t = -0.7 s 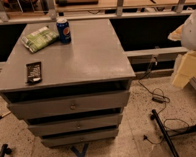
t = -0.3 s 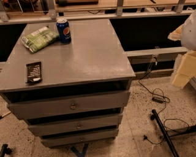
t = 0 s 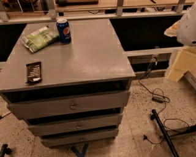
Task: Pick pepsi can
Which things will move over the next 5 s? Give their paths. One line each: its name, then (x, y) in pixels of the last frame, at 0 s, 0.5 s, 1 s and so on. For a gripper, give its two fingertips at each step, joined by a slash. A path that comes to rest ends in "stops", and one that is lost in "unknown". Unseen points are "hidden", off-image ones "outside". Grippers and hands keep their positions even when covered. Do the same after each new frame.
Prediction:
robot gripper with yellow fingers: (167, 82)/(164, 33) (141, 64)/(141, 21) (115, 49)/(120, 12) (97, 39)/(105, 6) (96, 38)/(104, 6) (80, 38)/(90, 10) (68, 38)/(81, 14) (61, 39)/(77, 17) (62, 40)/(78, 18) (65, 40)/(81, 21) (64, 40)/(81, 22)

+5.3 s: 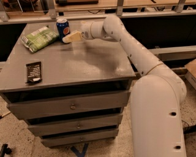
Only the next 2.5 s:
blue Pepsi can: (64, 31) (64, 31) (64, 31) (64, 31) (65, 28) (66, 26)
robot gripper with yellow fingers: (64, 40)/(80, 22) (58, 38)/(74, 20) (55, 36)/(68, 22) (55, 33)/(62, 24) (56, 30)/(62, 22) (58, 28)/(63, 20)

